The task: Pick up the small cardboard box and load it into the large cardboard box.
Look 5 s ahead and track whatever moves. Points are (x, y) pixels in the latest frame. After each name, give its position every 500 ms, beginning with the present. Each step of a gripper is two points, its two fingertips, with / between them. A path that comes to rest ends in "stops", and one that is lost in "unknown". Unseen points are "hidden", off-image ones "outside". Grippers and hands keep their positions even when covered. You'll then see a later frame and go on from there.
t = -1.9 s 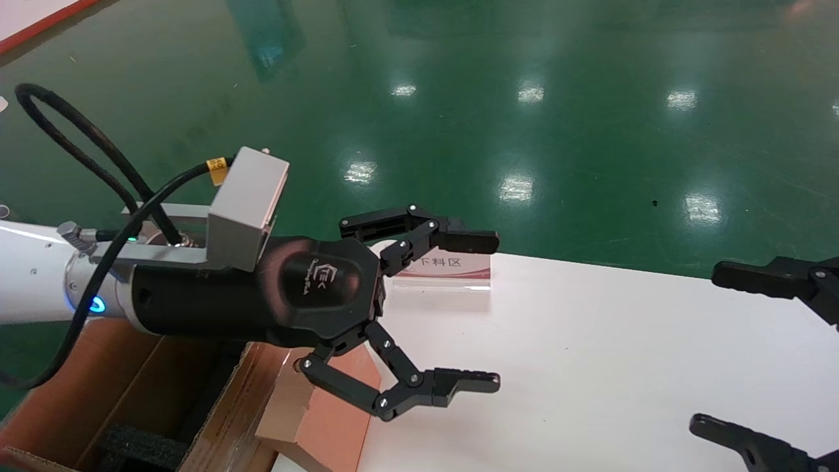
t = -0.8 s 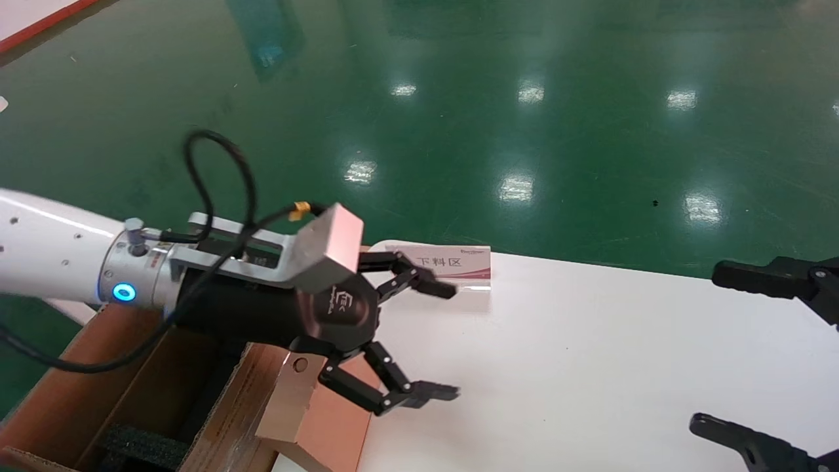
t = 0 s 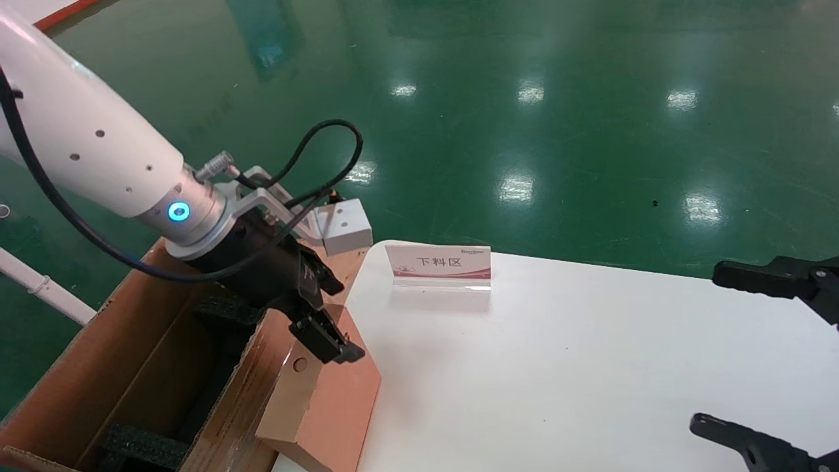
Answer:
small cardboard box: (321, 395) (321, 395) (321, 395) (313, 392) (314, 392) (314, 392) (314, 392) (313, 392) (307, 391) (308, 375) (300, 174)
robot's left gripper: (384, 355)/(374, 295) (366, 364)/(351, 305) (346, 381)/(328, 325) (337, 378)/(317, 324) (335, 394)/(316, 338) (332, 405)/(313, 350) (336, 391)/(317, 339) (337, 391)/(318, 340) (336, 386)/(322, 348) (342, 338)/(334, 320) (307, 168)/(297, 153)
robot's right gripper: outside outside outside outside outside outside outside outside outside (817, 456)/(824, 395) (814, 430)/(816, 415)

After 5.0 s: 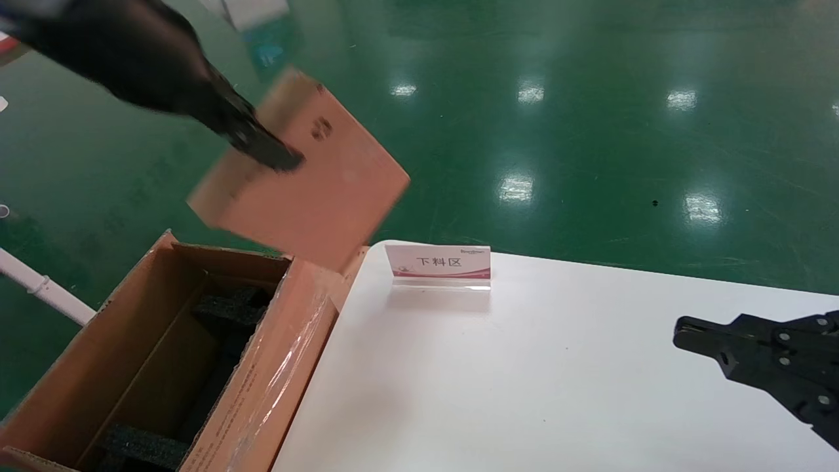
small cardboard box: (300, 174) (155, 226) (109, 318) (111, 353) (111, 355) (107, 347) (106, 328) (109, 328) (114, 336) (110, 354) (112, 360)
robot's left gripper: (307, 168)/(297, 153) (184, 186)/(174, 170) (141, 289)/(131, 275) (148, 322)/(138, 310) (146, 328)/(136, 318) (139, 315)/(129, 306) (138, 298)/(128, 290) (142, 300)/(132, 293) (144, 309)/(135, 302) (139, 325)/(130, 319) (138, 329)/(128, 322)
robot's right gripper: (814, 430)/(816, 415) (814, 427)/(815, 418) (814, 438)/(818, 409) outside/(833, 383) outside outside stops

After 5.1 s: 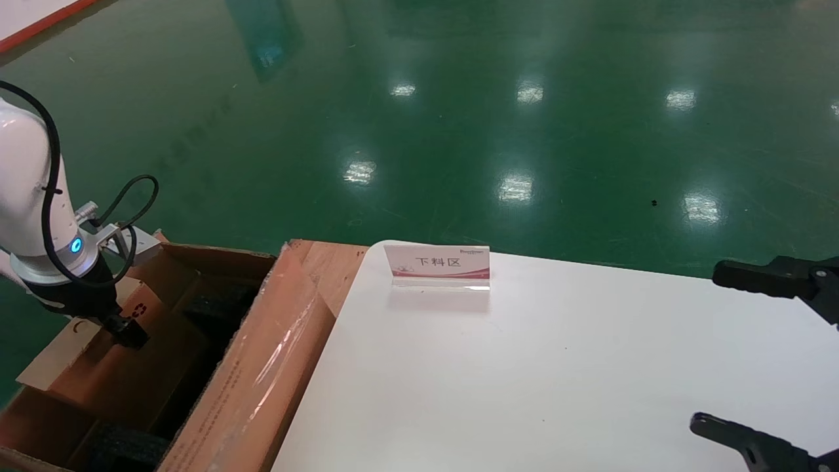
small cardboard box: (113, 361) (143, 376) (185, 395) stops
robot's left gripper: (138, 330)/(128, 322) (142, 332)/(121, 318) (184, 297)/(152, 271) (259, 237)/(224, 203) (350, 275)/(323, 235) (449, 342)/(430, 288) (518, 386)/(507, 308) (515, 389)/(513, 276) (480, 373)/(480, 244) stops

